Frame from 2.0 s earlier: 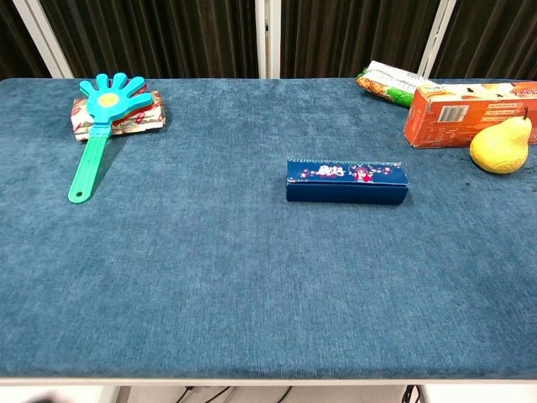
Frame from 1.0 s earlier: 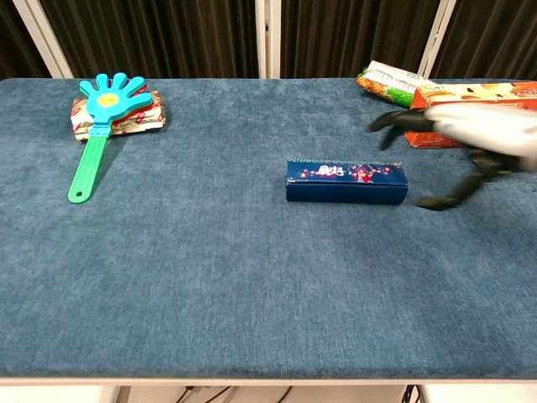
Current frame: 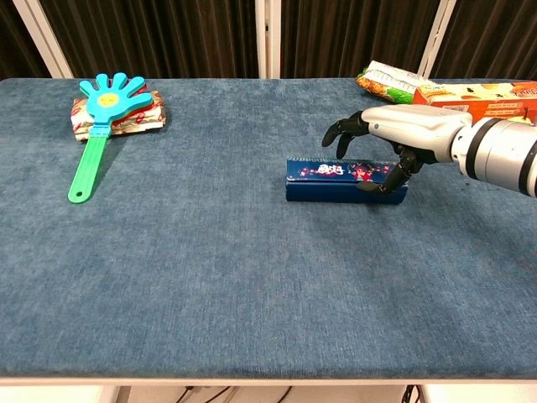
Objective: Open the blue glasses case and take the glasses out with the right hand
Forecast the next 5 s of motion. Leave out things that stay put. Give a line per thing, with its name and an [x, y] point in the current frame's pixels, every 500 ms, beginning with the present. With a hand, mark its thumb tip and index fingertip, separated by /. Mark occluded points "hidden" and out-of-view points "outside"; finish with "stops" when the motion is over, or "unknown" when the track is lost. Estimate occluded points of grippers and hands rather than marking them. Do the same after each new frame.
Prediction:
blue glasses case: [347, 181] [346, 180] [345, 171] [345, 170] [345, 172] [338, 195] [319, 221] [310, 228] [306, 228] [294, 227] [288, 217]
wire-framed glasses: hidden hidden hidden hidden hidden [308, 211] [292, 215] [282, 218] [278, 217] [267, 214] [264, 198]
right robot hand: [358, 186]/[339, 158] [352, 179]/[335, 161] [347, 153]/[334, 138] [379, 147]/[362, 138] [409, 166]/[386, 165] [365, 193]/[339, 198] [278, 194]/[264, 197] [273, 201]/[252, 181] [278, 209]/[251, 178] [259, 202]/[238, 177] [271, 179]/[266, 164]

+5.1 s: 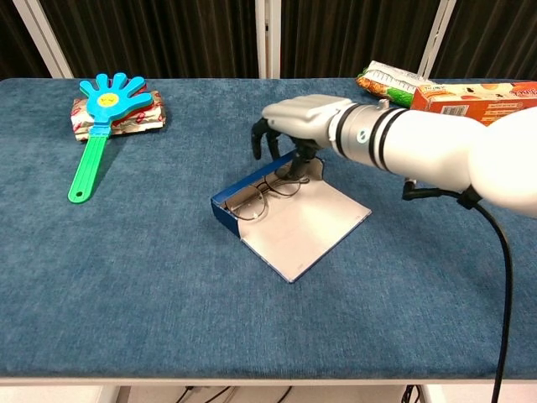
blue glasses case: [288, 214] [326, 190] [324, 194] [324, 194] [324, 194] [324, 190] [319, 170] [317, 171] [320, 180] stops
wire-framed glasses: [265, 193] [312, 170] [310, 172] [310, 172] [310, 171] [308, 169] [305, 145] [321, 182] [335, 212] stops
right robot hand: [277, 173]/[276, 160] [331, 154]/[331, 142] [319, 163]/[313, 149] [315, 161]/[311, 149] [311, 157]/[310, 149] [310, 154]/[307, 147] [307, 129]/[308, 118] [307, 132]/[308, 120] [308, 157]/[303, 137] [318, 181]/[304, 153] [336, 209]/[321, 194]

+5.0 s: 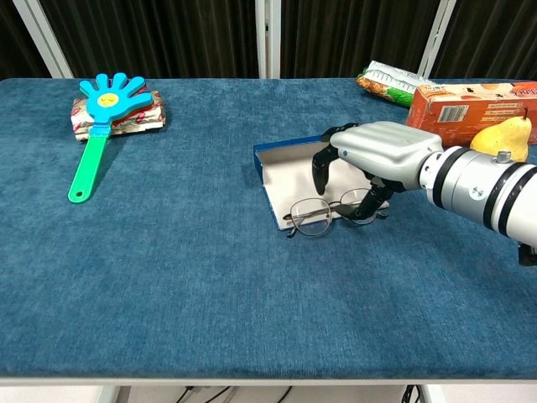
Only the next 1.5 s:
wire-framed glasses: [335, 212] [336, 212] [268, 215] [228, 251]
right robot hand: [336, 209]/[321, 194] [335, 207]/[331, 204] [274, 212]/[268, 207] [247, 227]/[200, 161]

